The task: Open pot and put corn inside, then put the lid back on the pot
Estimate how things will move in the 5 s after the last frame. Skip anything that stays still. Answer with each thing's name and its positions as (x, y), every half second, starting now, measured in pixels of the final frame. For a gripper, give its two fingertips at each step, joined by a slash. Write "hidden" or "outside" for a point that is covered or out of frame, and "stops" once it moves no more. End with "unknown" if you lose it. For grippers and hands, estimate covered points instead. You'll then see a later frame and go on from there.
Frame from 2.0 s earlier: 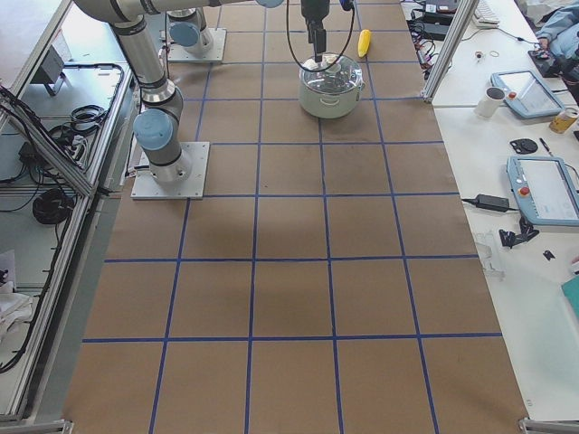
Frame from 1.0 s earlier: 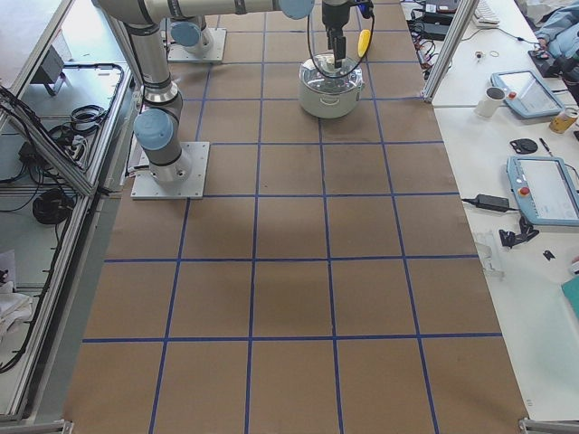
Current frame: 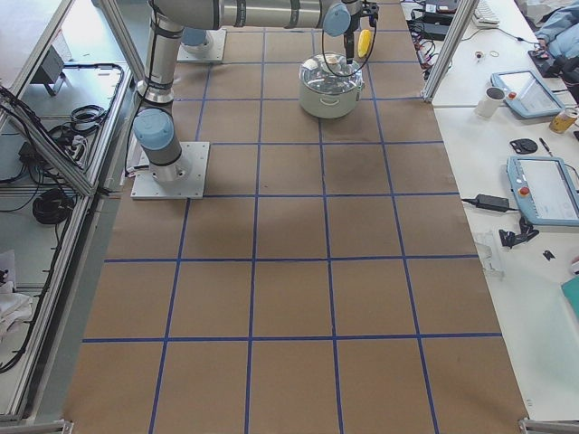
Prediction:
glass pot lid: (331, 72) (331, 72) (331, 72) (331, 71) (331, 70) (330, 77) (328, 86) (326, 104) (325, 119) stops
robot's left gripper: outside outside/(356, 0) (343, 18)/(362, 18) (344, 32)/(362, 32) (350, 33)/(368, 31) (352, 37)/(370, 36) (350, 43)/(368, 42) (355, 45)/(364, 44) (361, 28)/(370, 26) (363, 21)/(371, 19) (349, 48)/(357, 45)
robot's right gripper: (348, 48)/(349, 64) (340, 54)/(340, 70) (334, 57)/(335, 72) (333, 61)/(334, 71) (334, 56)/(334, 65) (334, 50)/(336, 59) (331, 73)/(334, 83) (327, 100)/(332, 111) stops

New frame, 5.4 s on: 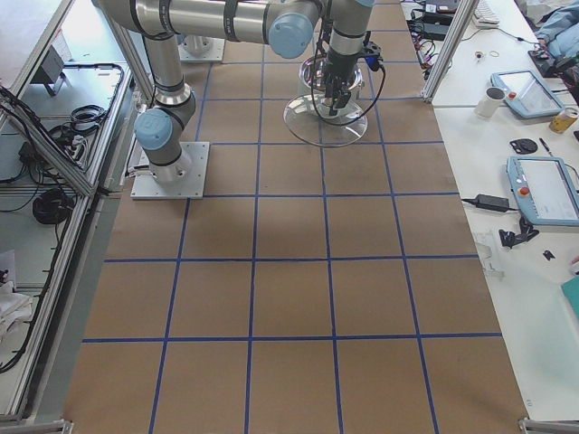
glass pot lid: (326, 120) (326, 120) (327, 120) (327, 120) (329, 116) (331, 110) (337, 84) (343, 61) (337, 59) (331, 62) (332, 64)
robot's left gripper: (334, 65)/(342, 63) (326, 75)/(334, 74) (323, 74)/(336, 73) (322, 66)/(344, 64) (332, 41)/(350, 43) (338, 4)/(350, 10) outside outside outside outside outside
robot's right gripper: (328, 104)/(333, 115) (328, 104)/(333, 115) (328, 104)/(334, 115) (328, 104)/(334, 115) (329, 104)/(334, 115) (334, 94)/(337, 106) (343, 66)/(343, 76) (347, 49)/(345, 59) (341, 47)/(339, 56) (336, 52)/(334, 61) (337, 53)/(336, 63)

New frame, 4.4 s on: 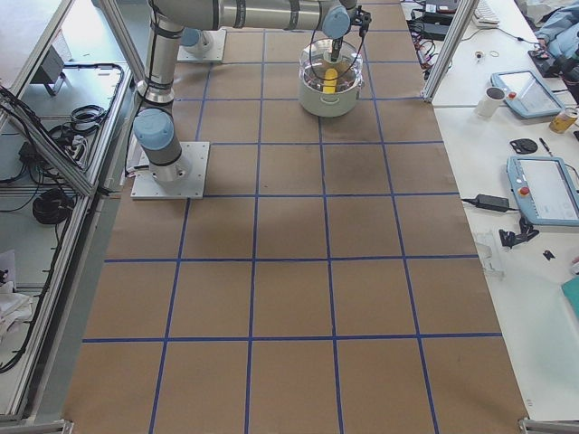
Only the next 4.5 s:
robot's left gripper: outside outside outside outside/(299, 0) stops
robot's right gripper: (336, 51)/(334, 61) (337, 53)/(336, 62) (336, 56)/(335, 65) (335, 58)/(334, 67) (334, 59)/(333, 69) (336, 55)/(334, 69) (339, 46)/(340, 64) (320, 46)/(325, 64) (312, 47)/(318, 64) (311, 49)/(317, 66)

